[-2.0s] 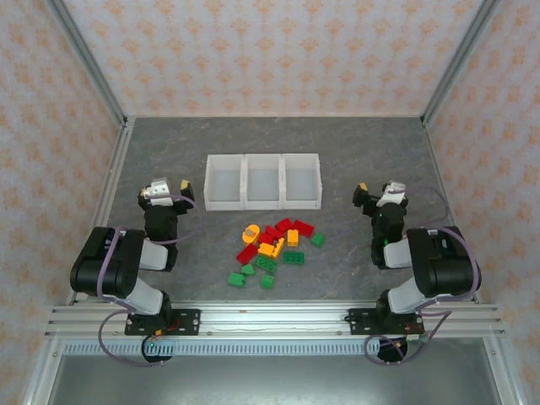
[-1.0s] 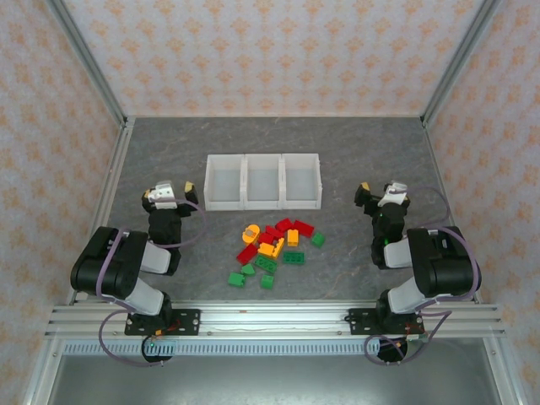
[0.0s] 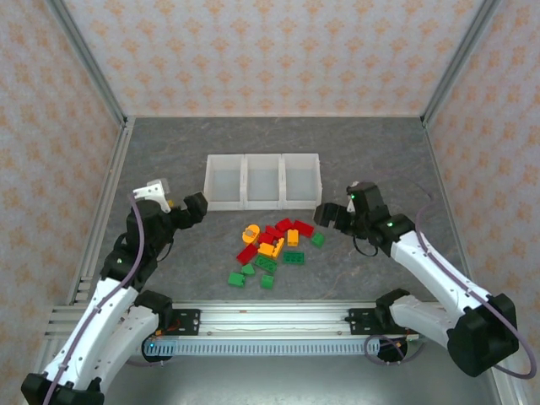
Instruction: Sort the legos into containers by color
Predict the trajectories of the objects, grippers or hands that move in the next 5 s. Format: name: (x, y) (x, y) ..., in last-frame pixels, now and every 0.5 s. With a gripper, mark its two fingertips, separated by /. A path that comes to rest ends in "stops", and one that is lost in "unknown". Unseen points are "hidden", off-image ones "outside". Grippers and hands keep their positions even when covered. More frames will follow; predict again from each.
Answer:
small green square brick: (318, 240) (318, 240) (318, 240) (318, 240) hidden hidden hidden hidden hidden hidden (302, 174)
robot's left gripper: (172, 202)/(200, 194) (183, 208)/(210, 203) (177, 204)/(204, 201) (175, 203)/(202, 201) (175, 202)/(202, 201) (176, 204)/(203, 202) (176, 204)/(203, 202) (176, 204)/(203, 202) (179, 204)/(206, 202) stops
robot's right gripper: (319, 215)/(345, 222) (314, 238)/(341, 246) (309, 232)/(331, 235) (310, 237)/(330, 237) (312, 239)/(330, 239) (314, 240)/(326, 240) (315, 227)/(323, 227) (297, 174)/(305, 174) (296, 174)/(310, 173) (288, 177)/(312, 175) (289, 217)/(317, 205)

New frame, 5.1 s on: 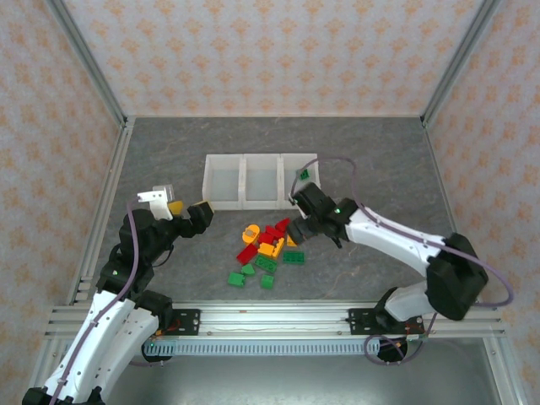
long red brick: hidden hidden hidden hidden hidden (300, 230) (287, 194) (269, 168) (260, 173) (263, 178) (263, 176)
robot's right gripper: (295, 229)/(320, 212) (311, 249)/(323, 220) (308, 241)/(316, 214) (304, 239)/(310, 216) (303, 240)/(308, 221) (307, 236)/(309, 228) (304, 220)/(308, 214) (263, 173)/(269, 170) (247, 174)/(260, 169) (247, 171)/(275, 167) (285, 218)/(311, 227)

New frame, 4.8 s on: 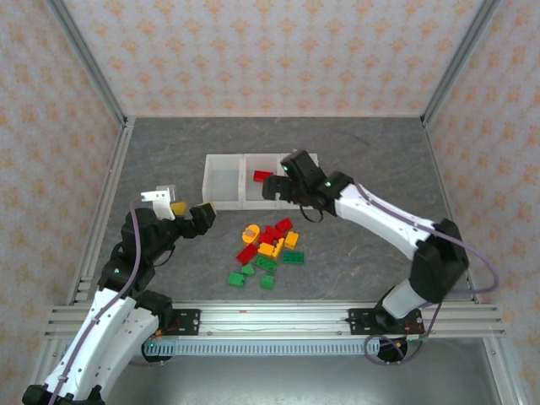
small yellow brick: (291, 240) (291, 240) (291, 240) (292, 241) (294, 242) (284, 228) (275, 213) (243, 183) (222, 173) (226, 188) (228, 192)
robot's left gripper: (186, 204)/(212, 203) (185, 204)/(211, 203) (185, 204)/(211, 203) (185, 204)/(211, 203) (185, 204)/(211, 203) (185, 204)/(211, 203) (185, 204)/(211, 203) (183, 203)/(209, 202) (181, 202)/(207, 202) (180, 202)/(206, 201) (199, 212)/(226, 210)
robot's right gripper: (269, 189)/(298, 192) (288, 225)/(311, 234) (288, 229)/(306, 235) (287, 234)/(303, 237) (289, 235)/(303, 238) (288, 234)/(299, 235) (280, 216)/(288, 217) (237, 169)/(245, 170) (212, 164)/(221, 163) (207, 164)/(232, 163) (263, 156)/(295, 156)

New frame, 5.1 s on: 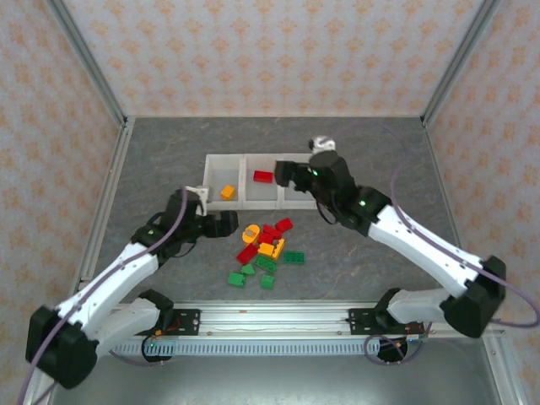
rounded yellow brick: (251, 234) (251, 234) (251, 234) (250, 235) (242, 235) hidden hidden hidden (229, 171) stops
robot's left gripper: (207, 218)/(234, 217) (227, 220)/(253, 227) (235, 227)/(257, 235) (239, 226)/(259, 233) (238, 231)/(250, 235) (229, 215)/(241, 217) (215, 180)/(227, 179) (210, 172)/(238, 170) (215, 195)/(245, 196) (245, 223)/(271, 230) (253, 234)/(271, 240)
robot's right gripper: (281, 164)/(313, 164) (329, 186)/(360, 192) (329, 191)/(361, 197) (329, 192)/(360, 198) (332, 196)/(363, 202) (342, 190)/(373, 199) (365, 192)/(394, 208) (368, 196)/(397, 211) (362, 197)/(391, 211) stops

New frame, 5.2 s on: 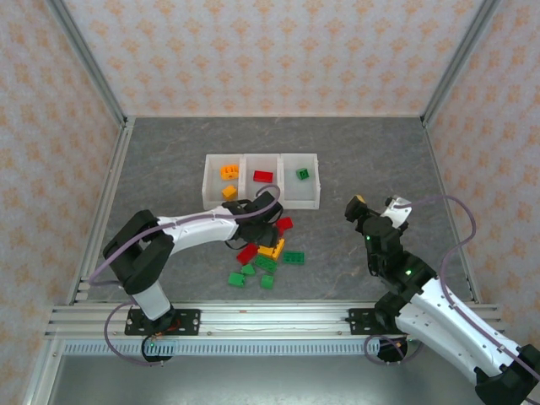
robot's left gripper: (254, 232)/(271, 237) (249, 228)/(257, 230) (246, 201)/(255, 201) (257, 170)/(266, 171) (248, 175)/(271, 178) (247, 194)/(277, 201) (256, 221)/(284, 230) (261, 226)/(284, 232) (263, 224)/(279, 227) (256, 202)/(272, 205) (254, 167)/(271, 170)

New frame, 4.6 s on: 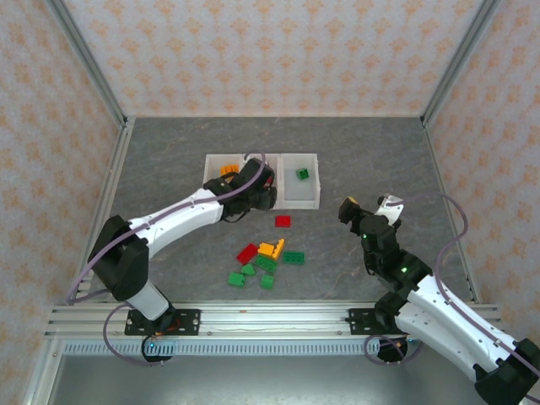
short red brick: (283, 221) (283, 221) (283, 221) (283, 221) hidden hidden hidden hidden hidden hidden (268, 184)
robot's left gripper: (252, 192)/(269, 195) (255, 169)/(271, 172) (242, 173)/(272, 178) (259, 211)/(289, 220) (268, 223)/(295, 225) (276, 217)/(297, 218) (278, 218)/(291, 218) (272, 209)/(284, 208) (256, 175)/(269, 174) (249, 173)/(271, 173) (243, 212)/(273, 217)
robot's right gripper: (352, 199)/(382, 211) (352, 199)/(382, 211) (348, 196)/(379, 207) (348, 202)/(376, 213) (354, 202)/(380, 214) (351, 205)/(377, 215) (353, 204)/(380, 214) (354, 205)/(381, 215) (355, 205)/(383, 216) (356, 204)/(384, 216) (342, 207)/(370, 217)

